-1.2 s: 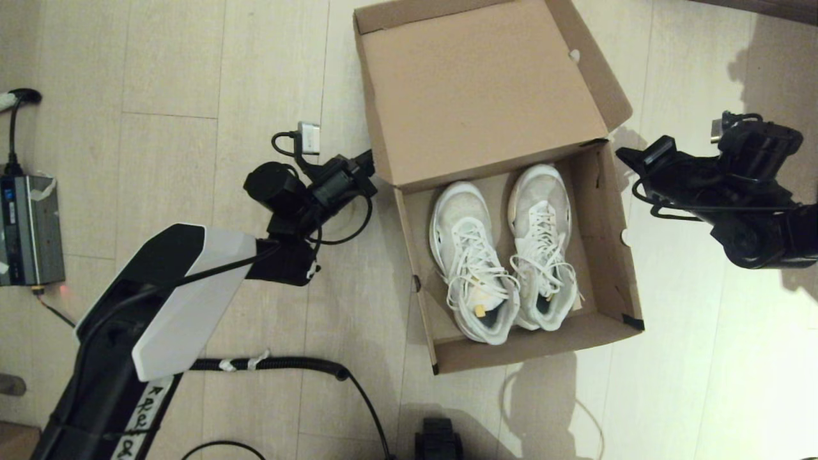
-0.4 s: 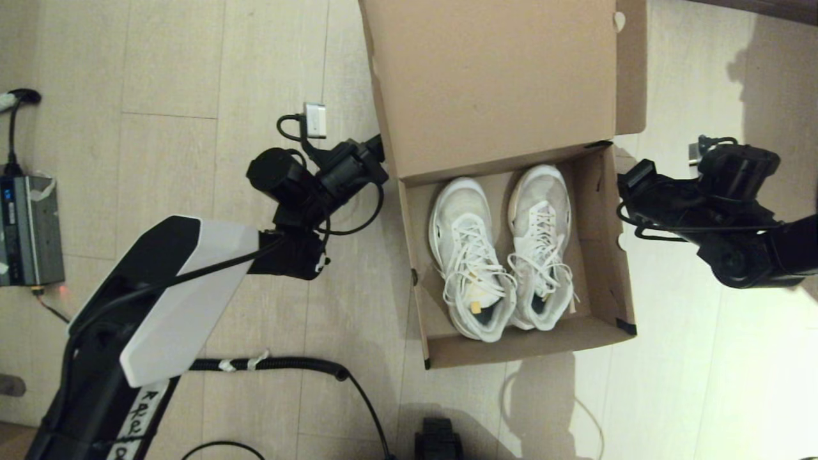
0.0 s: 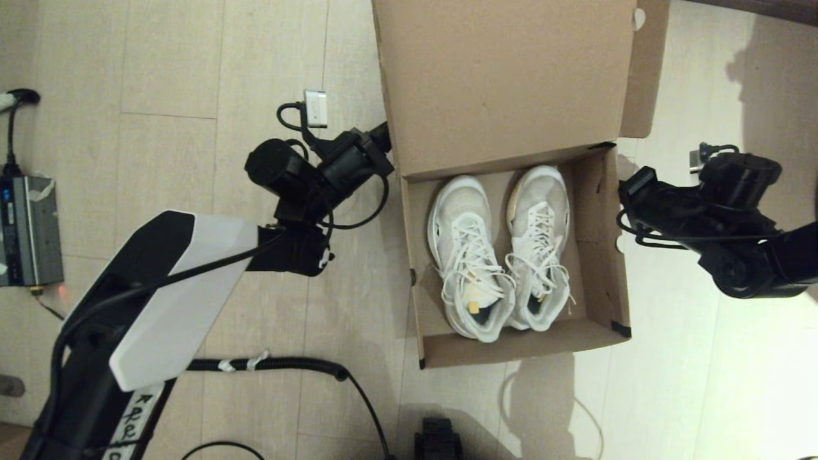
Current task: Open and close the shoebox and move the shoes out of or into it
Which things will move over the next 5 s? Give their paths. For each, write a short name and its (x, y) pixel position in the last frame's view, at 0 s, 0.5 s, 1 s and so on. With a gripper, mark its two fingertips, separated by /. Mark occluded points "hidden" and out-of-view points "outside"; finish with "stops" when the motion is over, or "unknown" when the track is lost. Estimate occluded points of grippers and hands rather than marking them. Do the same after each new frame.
brown cardboard shoebox: (514, 166) (525, 158) (537, 156) (548, 156) (555, 157) (557, 159) (560, 164) (560, 199) (557, 249) (533, 254) (527, 253)
robot's left gripper: (416, 117)/(417, 117) (426, 87)/(426, 87) (432, 71)/(433, 72) (447, 40)/(448, 41) outside outside outside (511, 24)/(512, 24) (497, 104)/(499, 105) (451, 184)/(452, 185) (409, 247)/(411, 249)
robot's right gripper: (597, 182)/(597, 184) (596, 184)/(596, 185) (603, 201)/(604, 202) (688, 207)/(689, 208) outside outside (727, 35)/(726, 37) (722, 15)/(720, 18) (754, 24)/(752, 28) (779, 79)/(777, 83) (720, 237)/(722, 238)

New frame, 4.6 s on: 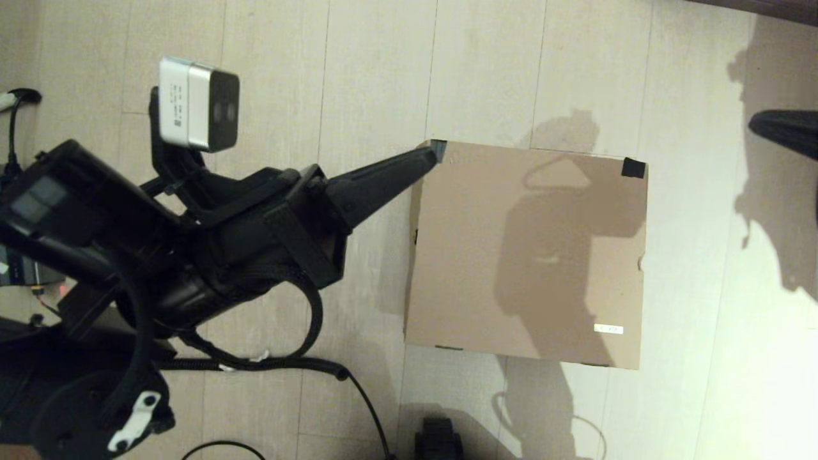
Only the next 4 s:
brown cardboard shoebox: (527, 253) (527, 253) (526, 253) (517, 252) (498, 248) stops
robot's left gripper: (432, 177)/(433, 178) (399, 263)/(400, 265) (366, 250)/(368, 251) (373, 242)/(374, 242) (347, 215)/(349, 216) (307, 217)/(309, 218) (136, 234)/(138, 234) (37, 433)/(40, 433) outside
robot's right gripper: (763, 115)/(761, 118) (722, 253)/(725, 254) (679, 263)/(681, 264) (610, 264)/(612, 264) (599, 250)/(600, 251) (675, 222)/(677, 223) outside outside outside

